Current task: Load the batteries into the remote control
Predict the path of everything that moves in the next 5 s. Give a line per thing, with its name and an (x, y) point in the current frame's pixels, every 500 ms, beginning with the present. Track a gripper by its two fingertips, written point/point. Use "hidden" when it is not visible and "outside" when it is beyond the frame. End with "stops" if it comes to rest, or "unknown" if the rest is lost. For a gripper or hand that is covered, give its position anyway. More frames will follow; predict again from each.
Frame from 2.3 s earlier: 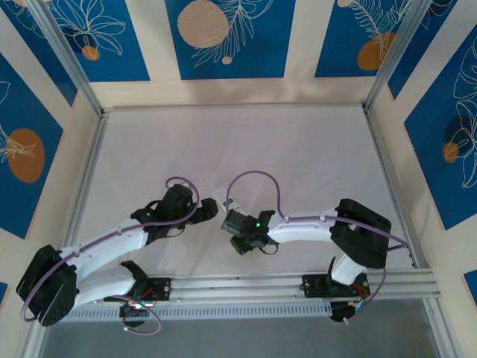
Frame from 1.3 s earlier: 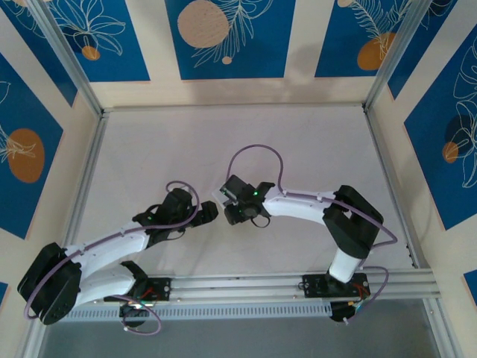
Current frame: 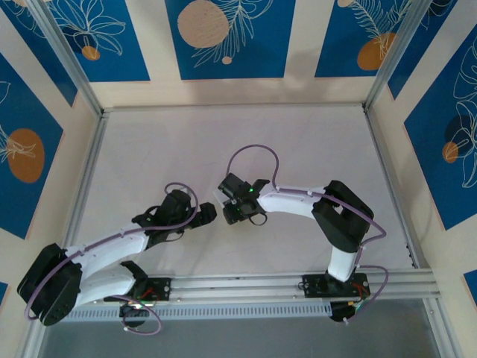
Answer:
robot's left gripper: (191, 219)/(212, 211) (190, 220)/(212, 212) (195, 219)/(215, 212) (199, 206)/(219, 201) (201, 187)/(219, 183) (206, 184)/(223, 181) stops
robot's right gripper: (231, 217)/(244, 211) (228, 218)/(243, 211) (227, 213)/(245, 207) (237, 213)/(250, 213) (238, 219)/(245, 223) (236, 217)/(242, 222) (235, 214)/(241, 219) (233, 214)/(239, 218) (231, 214)/(238, 219) (231, 212)/(239, 218) (234, 210)/(241, 216)

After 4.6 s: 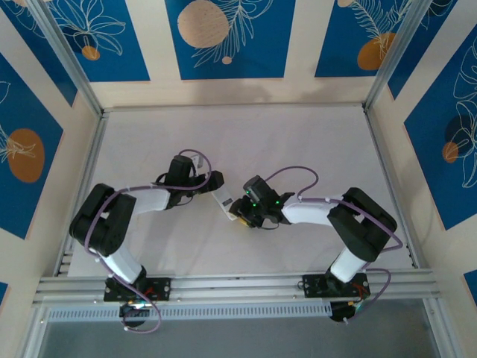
robot's left gripper: (206, 184)/(222, 179) (207, 185)/(223, 180) (208, 183)/(223, 179) (208, 184)/(223, 179) (212, 183)/(226, 179) (206, 185)/(220, 180) (206, 187)/(220, 182) (206, 188)/(220, 183) (207, 188)/(221, 183) (211, 192)/(223, 188) (210, 194)/(223, 191)
robot's right gripper: (232, 212)/(240, 218) (234, 211)/(241, 216) (233, 213)/(240, 218) (233, 214)/(239, 219) (236, 211)/(242, 216) (238, 204)/(245, 208) (236, 209)/(245, 214) (235, 209)/(243, 214) stops

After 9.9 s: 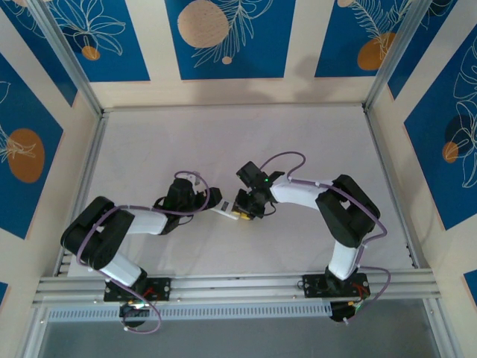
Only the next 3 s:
robot's left gripper: (207, 198)/(220, 194) (208, 198)/(221, 194) (207, 198)/(221, 194) (186, 190)/(208, 185) (140, 168)/(168, 163) (128, 175)/(154, 172) (137, 173)/(163, 172)
robot's right gripper: (236, 213)/(241, 215) (234, 213)/(240, 215) (234, 213)/(240, 215) (244, 189)/(265, 195) (301, 176)/(329, 178) (307, 169)/(332, 170) (301, 168)/(324, 167)

